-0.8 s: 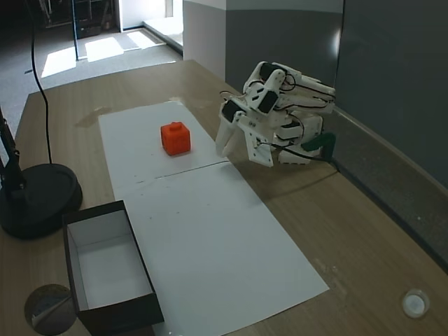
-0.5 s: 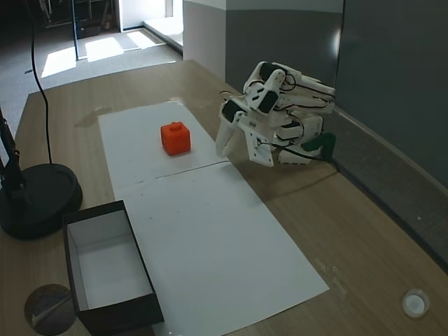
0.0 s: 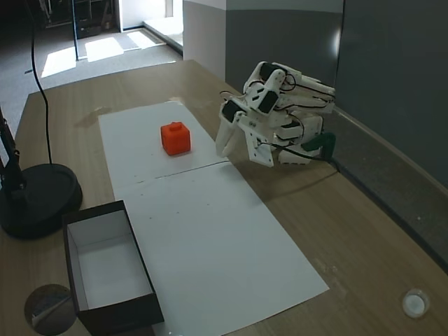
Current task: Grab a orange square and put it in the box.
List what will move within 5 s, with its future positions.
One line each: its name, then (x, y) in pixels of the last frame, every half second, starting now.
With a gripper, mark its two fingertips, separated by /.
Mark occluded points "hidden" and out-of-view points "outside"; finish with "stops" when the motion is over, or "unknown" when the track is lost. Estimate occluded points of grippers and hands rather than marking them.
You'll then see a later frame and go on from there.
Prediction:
orange cube: (176, 139) (176, 139) (176, 139) (176, 139) (176, 139) (176, 139) (151, 123) (129, 142) (109, 171) (101, 185) (101, 190)
white robot gripper: (218, 154)/(223, 156) (190, 116)/(195, 121) (176, 115)/(192, 125) (163, 114)/(189, 128) (152, 118)/(186, 134) (157, 134)/(184, 142) (135, 124)/(161, 130) (114, 142)/(142, 149) (96, 170)/(126, 176) (85, 182)/(118, 190) (79, 183)/(118, 196)

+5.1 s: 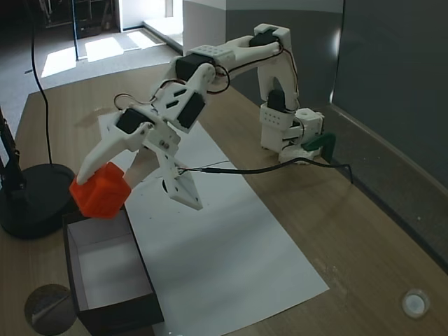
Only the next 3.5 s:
orange cube: (100, 190) (94, 241) (100, 241) stops
white robot gripper: (78, 183)/(118, 195) (74, 175)/(118, 201) (102, 125)/(107, 129) (189, 14)/(191, 20) (243, 14)/(242, 19) (209, 58)/(207, 63) (195, 123)/(197, 127) (209, 148)/(214, 152)

